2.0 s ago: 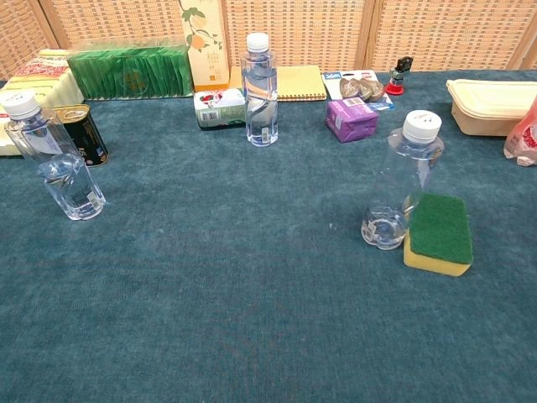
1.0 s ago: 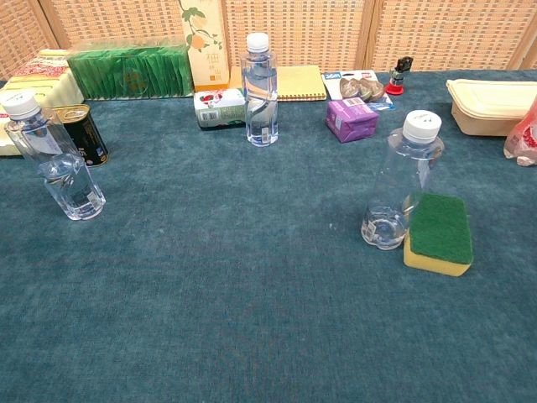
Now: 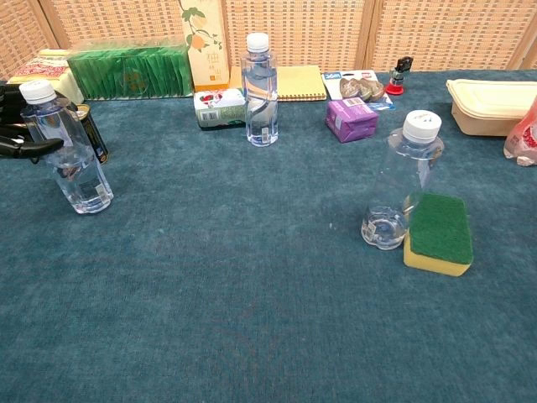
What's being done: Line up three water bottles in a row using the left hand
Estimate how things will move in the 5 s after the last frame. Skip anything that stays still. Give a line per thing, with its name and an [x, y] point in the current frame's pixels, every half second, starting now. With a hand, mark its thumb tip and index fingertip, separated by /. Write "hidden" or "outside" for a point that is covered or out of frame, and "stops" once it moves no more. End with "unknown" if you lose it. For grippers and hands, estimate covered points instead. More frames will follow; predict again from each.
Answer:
half-full clear water bottle with white cap: [67, 149] [81, 146] [163, 147] [274, 162] [307, 179] stops
black and silver five-fingered robot hand: [62, 144]/[69, 102] [75, 143]/[87, 96] [159, 152]/[180, 93] [277, 168]/[296, 104] [312, 184]/[321, 112] [301, 185]/[309, 106] [268, 174]/[288, 72] [168, 89]/[167, 13] [177, 72]/[161, 0] [212, 108]/[198, 34] [254, 96]/[233, 32]

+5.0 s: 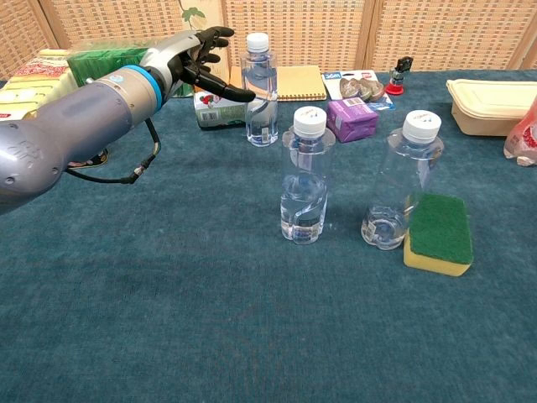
full clear water bottle with white cap: [260, 92] [260, 92] [266, 87] [260, 77] [179, 94] [178, 144] [218, 170] [225, 170] stops
black and silver five-fingered robot hand: [254, 96]/[233, 32] [268, 89]/[250, 36] [270, 76]/[256, 40] [260, 64]/[246, 25] [171, 86]/[163, 29] [164, 138]/[161, 79] [206, 165]/[204, 102] [215, 165]/[213, 104] [216, 170]/[218, 108] [212, 178]/[231, 98] [195, 188]/[215, 93]

